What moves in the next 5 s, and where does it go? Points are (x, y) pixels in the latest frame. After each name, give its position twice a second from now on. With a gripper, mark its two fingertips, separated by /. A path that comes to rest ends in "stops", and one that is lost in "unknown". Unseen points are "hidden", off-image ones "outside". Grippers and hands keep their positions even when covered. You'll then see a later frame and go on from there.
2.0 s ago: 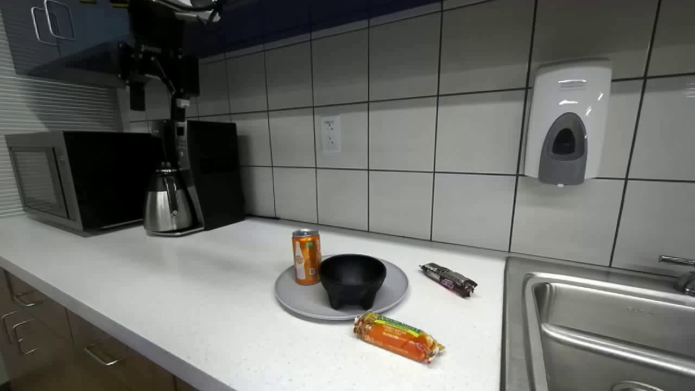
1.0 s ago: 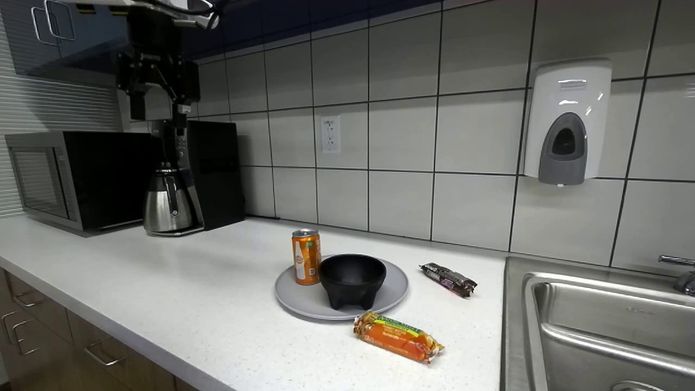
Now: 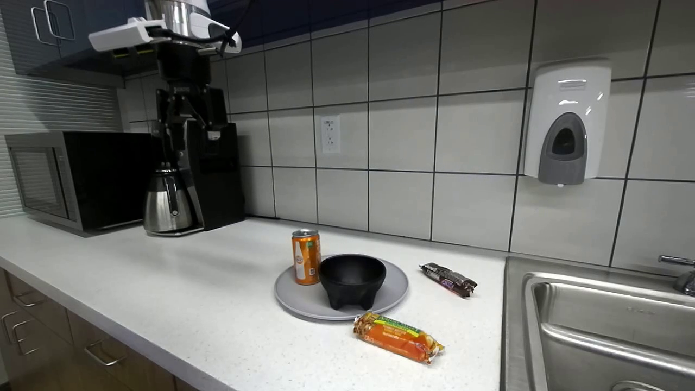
orange drink can: (306, 256) (306, 256) (306, 256) (306, 256) (306, 256) (306, 256) (306, 256) (306, 256) (306, 256) (304, 254) (295, 244)
gripper: (215, 153)/(182, 149) (234, 166)/(203, 164) (260, 186)/(230, 181) (284, 210)/(253, 205) (298, 223)/(268, 218) (307, 234)/(278, 229) (314, 244)/(285, 238) (320, 251)/(291, 244) (318, 254)/(299, 249) (317, 252)/(298, 247) (307, 240)/(289, 236)

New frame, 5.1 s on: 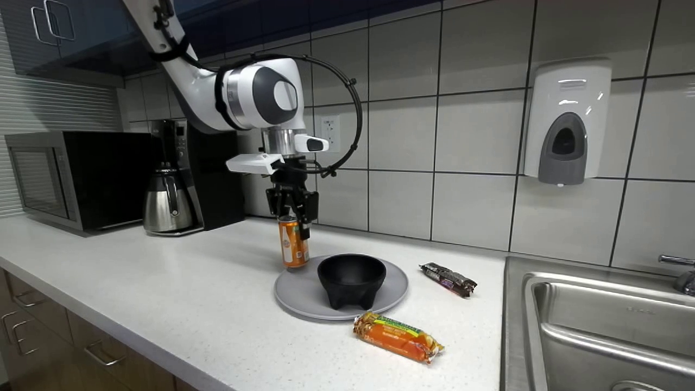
orange drink can: (293, 242) (275, 235) (258, 235) (253, 240) stops
gripper: (305, 239)/(287, 234) (286, 231)/(268, 228) (270, 231)/(252, 228) (264, 237)/(246, 234) (272, 230)/(245, 225) (284, 218)/(257, 214) (296, 207)/(269, 204) (297, 215)/(270, 211) (301, 227)/(273, 222) (312, 239)/(285, 233) (326, 246)/(298, 239)

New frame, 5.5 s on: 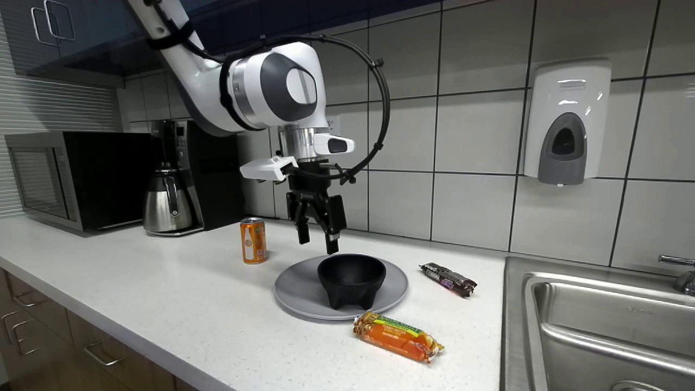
black footed bowl: (352, 280) (352, 280) (352, 280) (352, 280) (354, 281) (354, 276) (348, 264) (338, 245) (335, 232) (330, 227) (323, 224)
gripper: (333, 252)/(304, 243) (338, 261)/(309, 252) (342, 268)/(314, 258) (344, 275)/(319, 265) (337, 276)/(329, 272) (337, 266)/(335, 265) (332, 257)/(329, 256) (322, 238)/(319, 237) (318, 224)/(316, 224) (314, 223)/(312, 223) (306, 219)/(303, 219)

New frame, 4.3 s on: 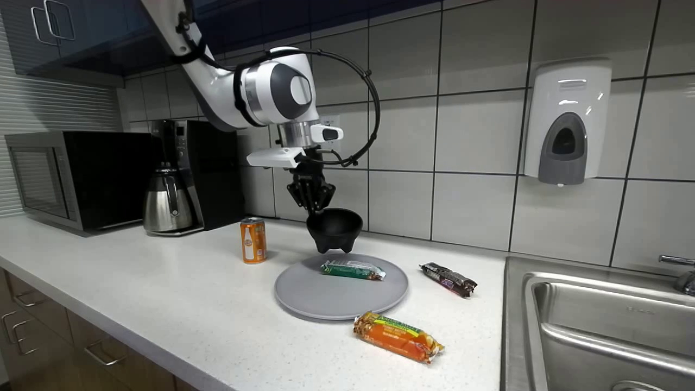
black footed bowl: (335, 229) (325, 224) (321, 226) (320, 234) (320, 238) stops
gripper: (318, 225)/(315, 224) (308, 219)/(306, 219) (304, 223)/(301, 223) (303, 230)/(300, 230) (305, 234)/(300, 234) (314, 231)/(293, 231) (322, 222)/(293, 221) (331, 214)/(302, 214) (332, 212)/(304, 210) (333, 221)/(309, 217) (335, 232)/(319, 226)

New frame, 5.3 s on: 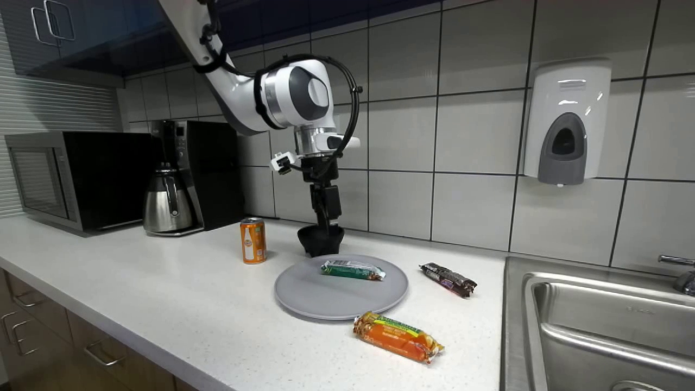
gripper: (335, 236)/(323, 229) (339, 241)/(329, 234) (344, 252)/(336, 243) (347, 259)/(341, 248) (347, 263)/(345, 250) (349, 266)/(348, 252) (349, 269)/(349, 255) (349, 273)/(349, 260) (351, 273)/(351, 266) stops

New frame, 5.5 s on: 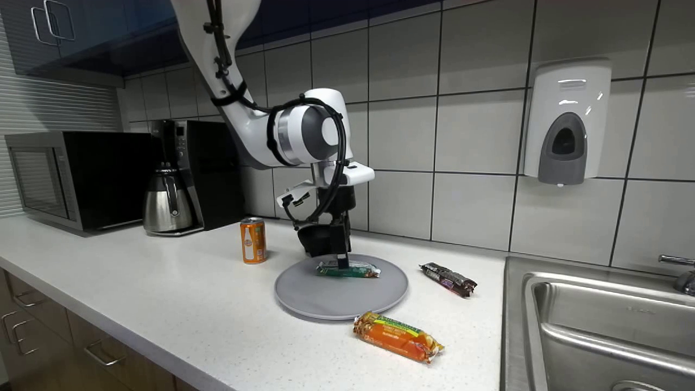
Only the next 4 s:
gripper: (345, 268)/(346, 253) (347, 253)/(347, 237) (361, 254)/(360, 238) (382, 257)/(379, 239) (406, 263)/(397, 244) (420, 268)/(408, 248) (427, 272)/(417, 252) (433, 272)/(427, 251) (437, 273)/(436, 252)

